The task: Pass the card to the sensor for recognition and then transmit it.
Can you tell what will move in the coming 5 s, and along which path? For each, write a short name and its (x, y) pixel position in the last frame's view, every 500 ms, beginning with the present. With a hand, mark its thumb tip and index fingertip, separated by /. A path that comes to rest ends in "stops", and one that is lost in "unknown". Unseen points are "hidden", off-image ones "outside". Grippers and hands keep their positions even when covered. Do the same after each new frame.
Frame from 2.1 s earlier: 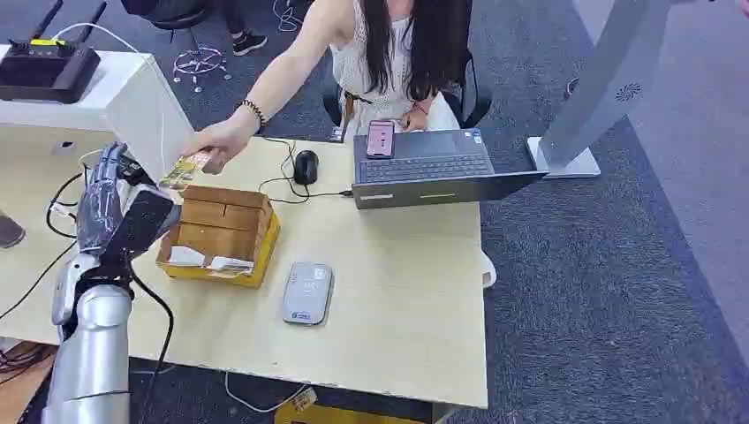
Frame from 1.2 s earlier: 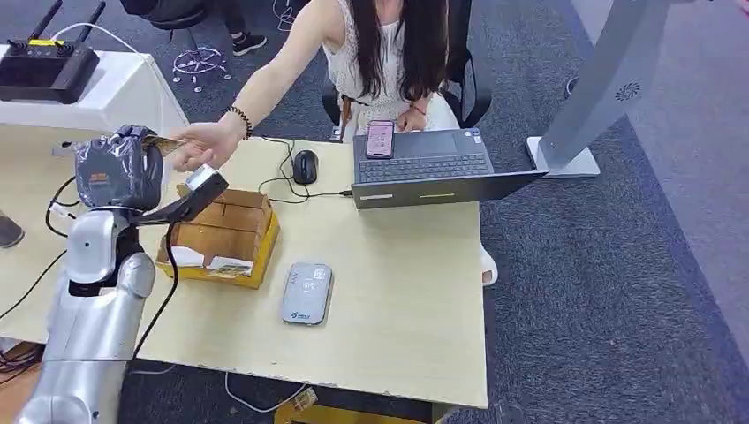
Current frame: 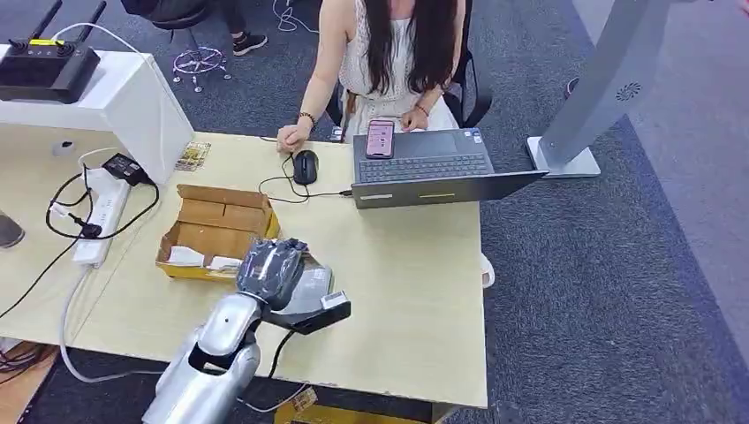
yellow printed card: hidden hidden hidden (224, 143) (237, 158) (250, 173) stops
robot hand: (301, 264)/(305, 247) (268, 217)/(269, 199) (235, 170)/(233, 151) (221, 164)/(217, 136) (235, 218)/(232, 171) (249, 273)/(246, 206) (226, 292)/(221, 228) (224, 295)/(220, 231) (224, 290)/(220, 226) (225, 288)/(222, 225) (226, 293)/(224, 230)
human hand on the left: (291, 142)/(282, 151) (270, 130)/(268, 152) (249, 118)/(254, 153) (240, 113)/(248, 150) (247, 117)/(253, 141) (255, 121)/(259, 132) (374, 110)/(369, 130) (374, 112)/(371, 131) (372, 111)/(369, 138) stops

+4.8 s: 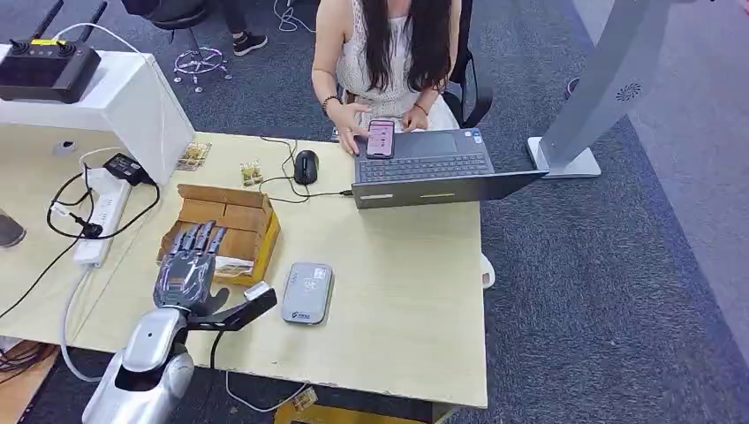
yellow printed card: (231, 268) (231, 268) (231, 268) (225, 276) (220, 285) (229, 283) stops
yellow cardboard box: (219, 235) (219, 235) (219, 235) (215, 248) (212, 261) stops
robot hand: (226, 290)/(224, 228) (227, 296)/(226, 233) (224, 281)/(227, 253) (219, 276)/(223, 255) (215, 271)/(219, 257) (203, 202)/(207, 180) (209, 171)/(210, 142) (223, 229)/(215, 162) (202, 259)/(198, 193) (181, 289)/(181, 224) (163, 310)/(164, 246)
human hand on the left: (371, 109)/(369, 137) (373, 111)/(370, 137) (372, 111)/(370, 135) (318, 116)/(315, 136) (264, 121)/(260, 137) (263, 127)/(261, 144) (277, 132)/(272, 148) (276, 150)/(268, 162) stops

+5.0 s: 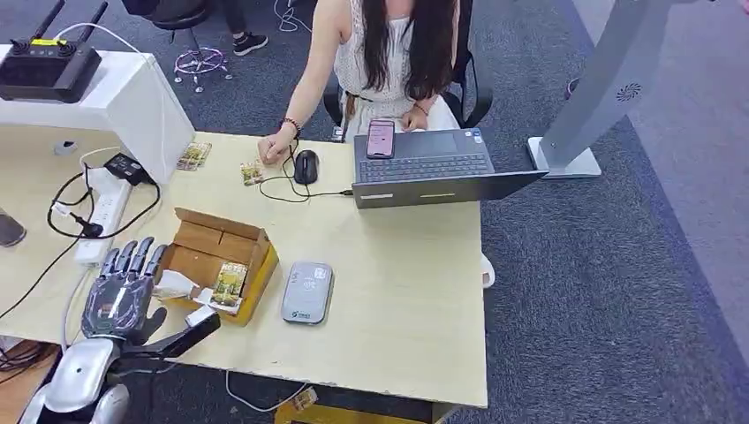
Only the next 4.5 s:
yellow printed card: (171, 289) (171, 289) (171, 289) (171, 291) (166, 292) (159, 258) (164, 182) (173, 106) (226, 147) (250, 167)
robot hand: (163, 310)/(164, 246) (152, 316)/(151, 252) (160, 314)/(160, 251) (162, 302)/(161, 271) (159, 297)/(159, 279) (155, 264)/(153, 247) (161, 188)/(158, 169) (171, 114)/(164, 87) (185, 139)/(155, 66) (115, 267)/(35, 185)
human hand on the left: (274, 152)/(266, 163) (274, 152)/(266, 163) (274, 152)/(266, 163) (274, 152)/(266, 163) (274, 152)/(266, 163) (275, 152)/(266, 163) (234, 130)/(232, 145) (181, 99)/(184, 119) (226, 134)/(218, 139) (256, 144)/(243, 148)

